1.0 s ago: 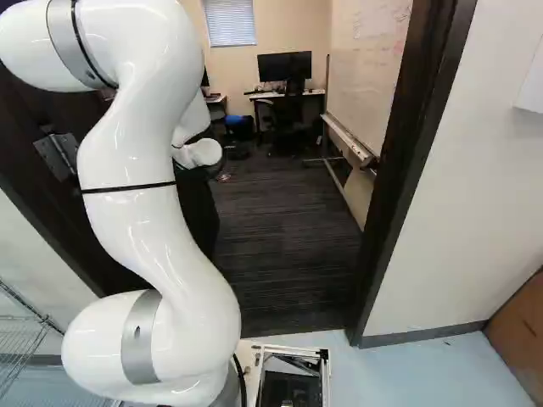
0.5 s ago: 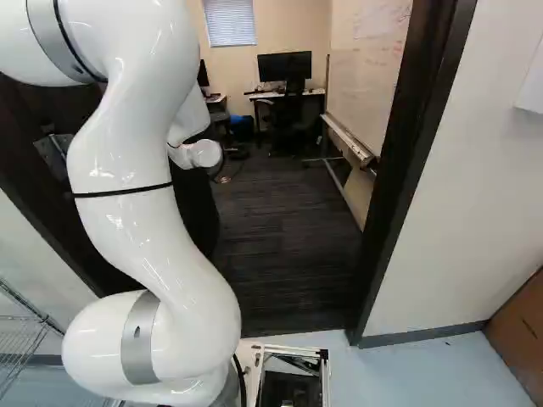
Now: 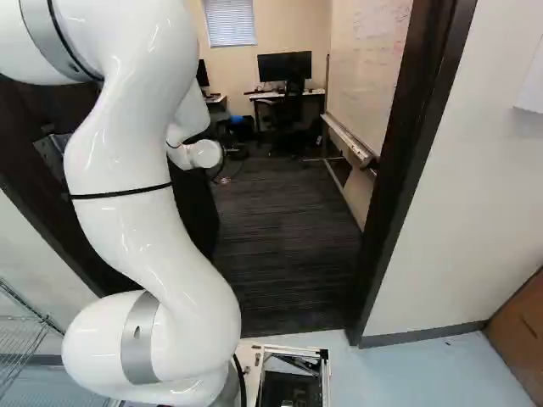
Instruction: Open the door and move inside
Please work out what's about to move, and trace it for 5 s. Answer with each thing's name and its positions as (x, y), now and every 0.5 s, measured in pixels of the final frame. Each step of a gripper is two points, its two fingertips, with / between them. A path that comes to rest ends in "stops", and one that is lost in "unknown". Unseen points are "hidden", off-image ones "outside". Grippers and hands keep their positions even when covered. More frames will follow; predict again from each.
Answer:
black robot gripper: (183, 114)/(224, 116) (185, 115)/(228, 117) (188, 117)/(234, 120) (193, 126)/(240, 129) (197, 139)/(247, 143) (200, 152)/(251, 157) (201, 159)/(252, 164) stops

